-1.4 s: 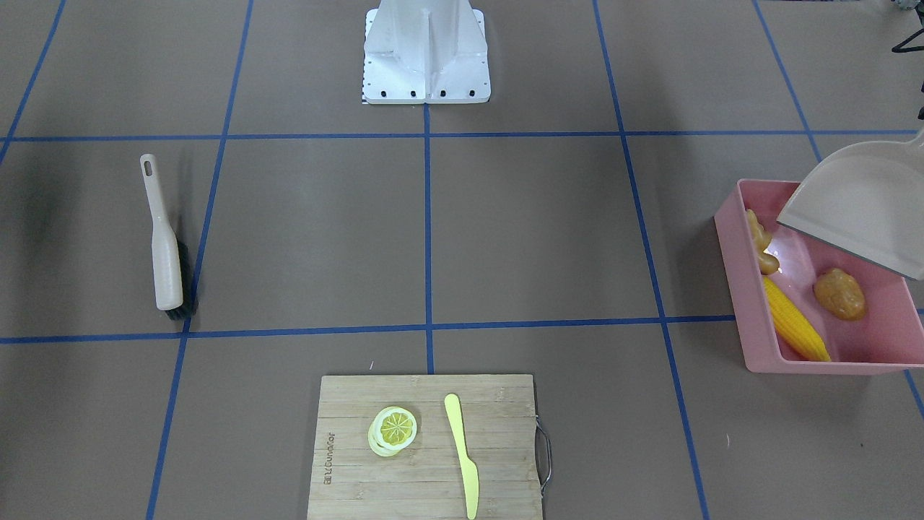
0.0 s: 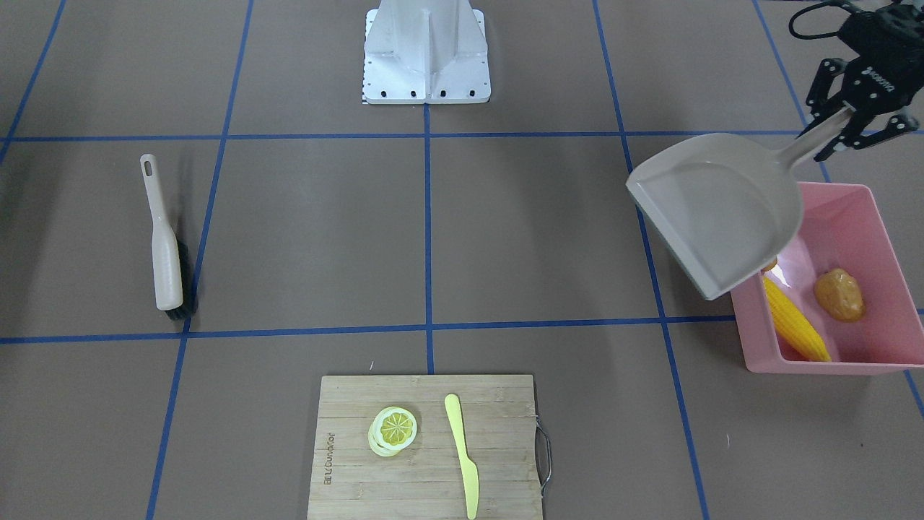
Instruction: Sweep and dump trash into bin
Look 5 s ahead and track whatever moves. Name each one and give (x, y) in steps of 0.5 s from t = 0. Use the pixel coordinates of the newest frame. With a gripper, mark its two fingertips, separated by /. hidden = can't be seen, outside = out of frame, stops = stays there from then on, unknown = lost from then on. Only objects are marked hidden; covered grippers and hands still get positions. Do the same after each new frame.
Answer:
white plastic dustpan: (723, 209) (641, 214) (559, 219) (506, 220) (496, 214) (487, 208) (487, 209) (488, 210) (491, 213) stops
robot's left gripper: (810, 160)/(794, 144) (684, 184)/(677, 168) (608, 212)/(605, 196) (576, 213)/(573, 196) (563, 205)/(561, 187) (559, 206)/(557, 189) (557, 207)/(555, 190) (558, 210)/(557, 192) (566, 215)/(562, 181) (606, 222)/(595, 177) (796, 246)/(751, 204)

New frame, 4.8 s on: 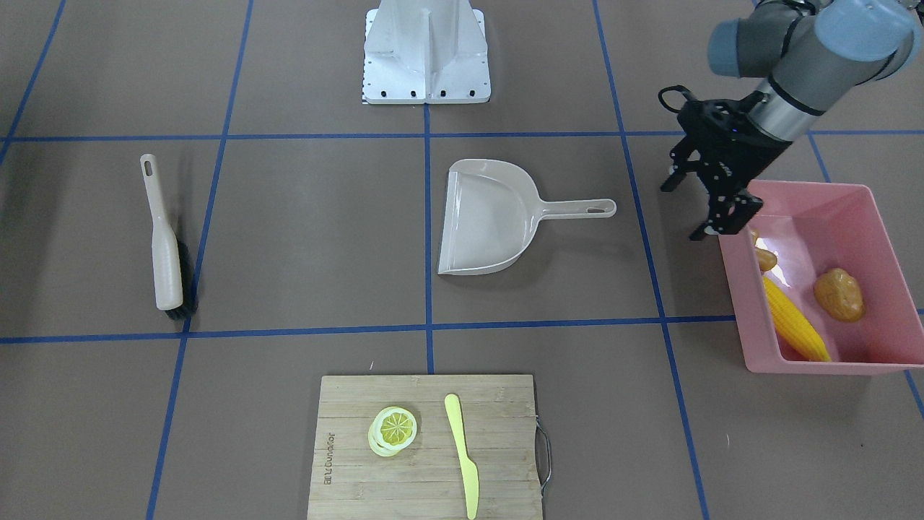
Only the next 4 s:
robot's left gripper: (688, 239)/(662, 194) (889, 225)/(833, 191) outside/(898, 166) outside/(898, 154) outside/(900, 151) outside/(899, 151) outside/(909, 165) outside/(913, 167) outside/(916, 167)

